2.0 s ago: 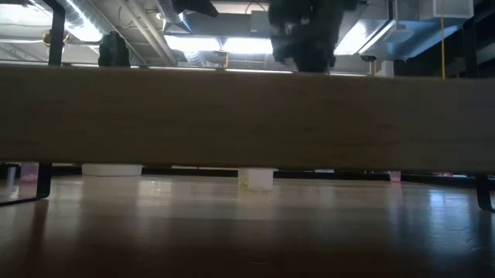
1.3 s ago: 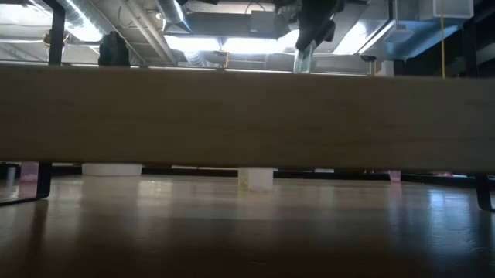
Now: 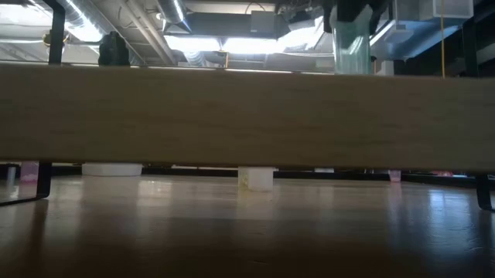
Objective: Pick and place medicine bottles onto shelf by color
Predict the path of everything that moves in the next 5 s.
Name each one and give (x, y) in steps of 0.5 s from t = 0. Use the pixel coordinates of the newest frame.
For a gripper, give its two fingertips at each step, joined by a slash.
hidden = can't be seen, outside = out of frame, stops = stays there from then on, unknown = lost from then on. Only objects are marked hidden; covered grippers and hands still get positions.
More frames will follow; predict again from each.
green translucent medicine bottle: (352, 46) (339, 25) (346, 16) (364, 23) (402, 42) (415, 50) (411, 52) (411, 54) (421, 53) (442, 49) (446, 48)
black robot gripper: (346, 22)/(364, 28) outside outside outside (419, 3)/(391, 40) (418, 8)/(387, 45) (416, 13)/(380, 54) (417, 2)/(372, 58) (424, 0)/(381, 56) (435, 0)/(402, 48) (379, 4)/(381, 42)

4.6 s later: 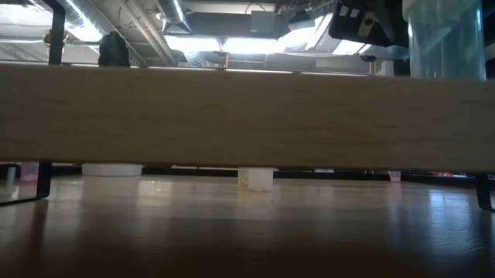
black robot gripper: (437, 0)/(407, 46) (365, 5)/(375, 41) (293, 11)/(343, 35) (220, 16)/(312, 29) (214, 33)/(280, 43) (221, 68)/(272, 75) (230, 108)/(271, 113) (233, 123)/(272, 127) (233, 128)/(272, 132) (232, 131)/(270, 135) (231, 138)/(269, 141)

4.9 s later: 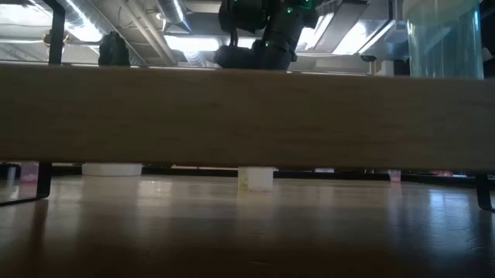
yellow translucent medicine bottle: (247, 170) (247, 170) (247, 170) (248, 170) (249, 168) hidden (214, 33) (209, 8) (225, 18) (241, 27) (245, 31)
black robot gripper: (231, 136)/(269, 139) (230, 147)/(267, 150) (237, 155)/(260, 157) (243, 156)/(254, 157) (242, 145)/(253, 147) (232, 88)/(241, 87) (223, 46)/(230, 39) outside outside outside outside

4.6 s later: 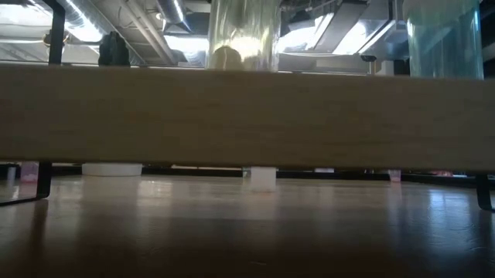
black robot gripper: outside outside outside outside outside outside outside outside (130, 16)/(284, 43) (136, 27)/(282, 60) (150, 32)/(280, 65)

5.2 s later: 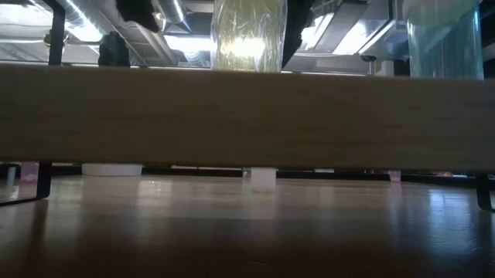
black robot gripper: (157, 32)/(279, 69) (178, 59)/(278, 84) (198, 85)/(278, 100) (215, 107)/(277, 113) (216, 108)/(278, 114) (221, 115)/(280, 120) (235, 134)/(286, 137) (243, 145)/(285, 148) (252, 147)/(277, 149) stops

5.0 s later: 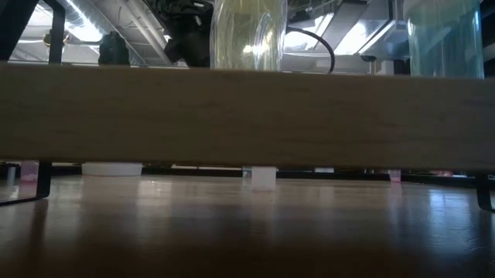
white medicine bottle: (264, 167) (265, 162) (234, 120) (204, 78) (170, 39) (142, 9) (131, 8) (128, 18) (141, 37) (139, 62) (119, 86)
black robot gripper: (255, 147)/(274, 148) (255, 142)/(274, 144) (223, 102)/(239, 101) (190, 62)/(205, 58) (149, 31)/(170, 18) outside outside outside (116, 25)/(139, 11) (122, 39)/(150, 27) (112, 54)/(143, 42)

